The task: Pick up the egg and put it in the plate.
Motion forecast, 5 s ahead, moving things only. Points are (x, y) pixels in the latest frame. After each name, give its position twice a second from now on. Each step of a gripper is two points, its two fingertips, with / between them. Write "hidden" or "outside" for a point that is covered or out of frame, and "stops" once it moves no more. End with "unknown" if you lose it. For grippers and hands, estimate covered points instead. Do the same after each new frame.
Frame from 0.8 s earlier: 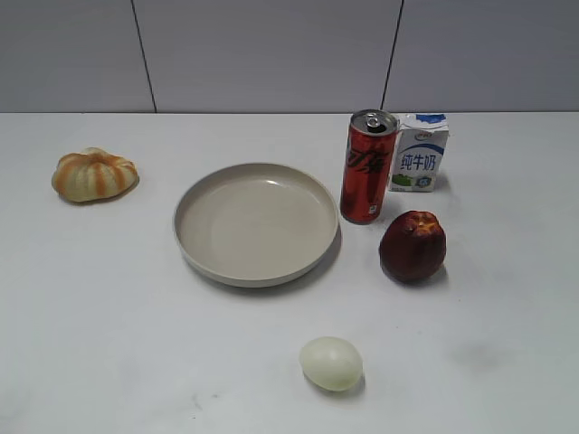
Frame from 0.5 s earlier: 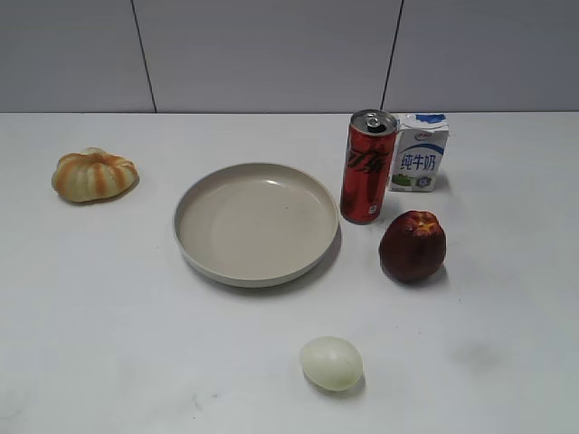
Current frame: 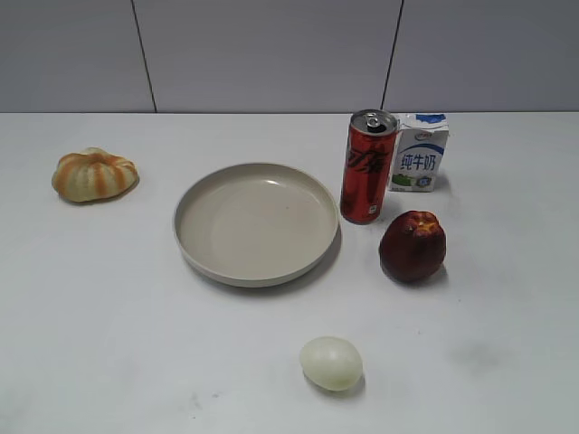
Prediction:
pale egg: (331, 363) (331, 363) (331, 363) (331, 363) (331, 363) (331, 361) (327, 308) (269, 178) (273, 195) (266, 208) (251, 211)
robot's left gripper: outside outside (74, 128)/(108, 174) (256, 200)/(257, 256) (325, 328)/(308, 385) (337, 354)/(327, 404) (328, 302)/(322, 345) (259, 184)/(281, 205) (251, 199)/(279, 221) (232, 148)/(266, 170) (13, 198)/(59, 205)

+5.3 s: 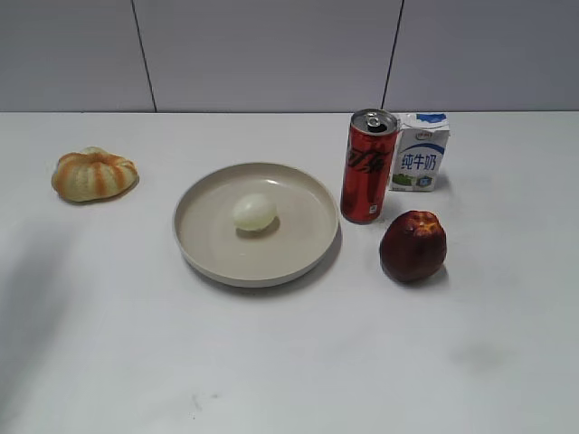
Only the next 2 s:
pale egg: (254, 212) (250, 213) (248, 213) (245, 213) (242, 212)

